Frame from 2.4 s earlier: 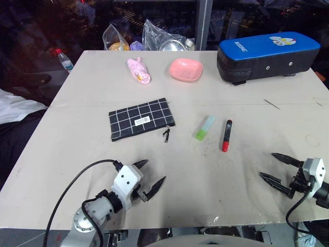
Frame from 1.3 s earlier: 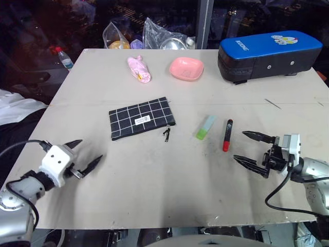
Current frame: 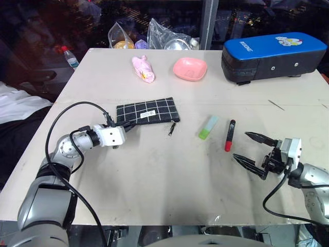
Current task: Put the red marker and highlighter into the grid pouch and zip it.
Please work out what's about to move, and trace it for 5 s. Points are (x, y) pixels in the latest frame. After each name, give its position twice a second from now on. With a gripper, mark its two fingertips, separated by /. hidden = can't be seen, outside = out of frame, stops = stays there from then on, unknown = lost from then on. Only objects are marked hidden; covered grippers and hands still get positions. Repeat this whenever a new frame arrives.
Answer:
black grid pouch: (148, 112) (173, 103) (181, 109) (180, 113) (178, 114) (180, 114) (179, 116) (179, 117) (181, 114) (176, 114) (172, 114)
left gripper: (135, 121)/(136, 124) (158, 110)/(159, 112) (168, 115)/(170, 118) (168, 121)/(173, 125) (159, 121)/(174, 132) (152, 121)/(162, 133) (158, 118)/(169, 132) (163, 116)/(174, 130) (172, 120)/(173, 122) (169, 120)/(171, 122) (166, 119)/(168, 122)
right gripper: (232, 154)/(245, 133) (216, 142)/(230, 123) (202, 123)/(218, 112) (202, 114)/(205, 112) (204, 112)/(206, 110) (206, 112)/(208, 110) (206, 113)/(208, 111) (206, 113)/(208, 111) (206, 113)/(208, 111) (200, 112)/(205, 108) (194, 110)/(202, 105)

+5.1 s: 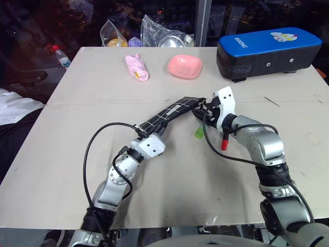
black grid pouch: (171, 114) (170, 114) (169, 113) (170, 112) (174, 113) (175, 112) (176, 114) (176, 116) (176, 111) (178, 111) (178, 114)
left gripper: (166, 119)/(168, 121) (166, 120)/(168, 122) (165, 120)/(167, 122) (166, 121)/(168, 123) (166, 121)/(168, 123) (167, 118)/(169, 120) (170, 120)/(172, 122) (172, 122)/(175, 124) (169, 116)/(171, 118) stops
right gripper: (192, 110)/(201, 104) (196, 109)/(199, 107) (190, 110)/(192, 108) (182, 116)/(184, 114) (180, 122)/(181, 120) (175, 125)/(176, 122) (176, 134)/(178, 124) (178, 146)/(181, 126) (213, 131)/(215, 126) (202, 110)/(204, 108) (189, 110)/(191, 108)

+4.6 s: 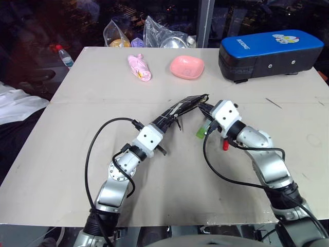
black marker with red cap: (227, 135) (227, 135) (227, 135) (227, 135) (227, 135) (227, 124) (226, 109) (218, 104) (202, 109) hidden hidden
left gripper: (171, 116)/(173, 118) (172, 117)/(174, 119) (171, 118)/(173, 120) (170, 119)/(172, 121) (170, 119)/(172, 121) (171, 119)/(173, 121) (171, 118)/(173, 120) (173, 118)/(175, 120) (177, 118)/(179, 120) (178, 119)/(180, 121) (170, 116)/(172, 118)
right gripper: (198, 106)/(200, 104) (187, 111)/(189, 109) (187, 115)/(192, 106) (189, 117)/(198, 101) (192, 120)/(205, 96) (208, 116)/(219, 102) (219, 109)/(225, 100) (218, 105)/(220, 100) (198, 109)/(200, 104) (187, 116)/(191, 107) (201, 116)/(216, 96)

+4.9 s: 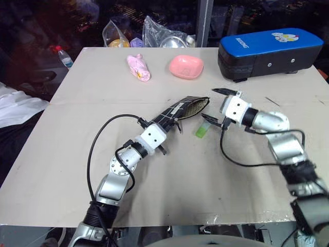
black grid pouch: (179, 112) (175, 110) (172, 109) (174, 108) (179, 107) (184, 108) (182, 113) (187, 111) (195, 111) (194, 110) (197, 113)
green highlighter: (205, 127) (205, 125) (204, 122) (210, 116) (213, 94) (197, 108) hidden (192, 108) (198, 109) hidden hidden
left gripper: (172, 118)/(174, 120) (168, 117)/(170, 119) (164, 117)/(167, 119) (167, 116)/(169, 118) (171, 113)/(173, 115) (175, 113)/(177, 115) (178, 117)/(180, 119) (178, 116)/(180, 118) (185, 113)/(187, 115) (187, 115)/(189, 117) (188, 117)/(190, 119)
right gripper: (201, 114)/(212, 90) (199, 123)/(212, 112) (196, 131)/(206, 131) (202, 123)/(212, 123) (214, 97)/(216, 91) (202, 110)/(199, 103) (182, 116)/(183, 108) (201, 102)/(203, 76) (197, 130)/(212, 117) (186, 125)/(202, 117) (189, 137)/(204, 130)

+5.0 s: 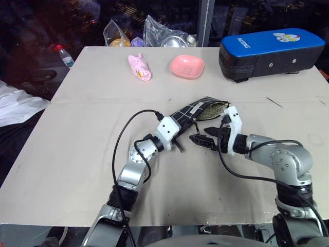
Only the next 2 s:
black grid pouch: (197, 113) (195, 114) (194, 114) (192, 114) (190, 114)
left gripper: (188, 117)/(190, 119) (187, 120)/(189, 122) (186, 122)/(188, 124) (184, 123)/(186, 125) (182, 123)/(185, 126)
right gripper: (189, 137)/(204, 130) (188, 130)/(198, 125) (190, 127)/(193, 124) (206, 121)/(208, 119) (224, 114)/(226, 112)

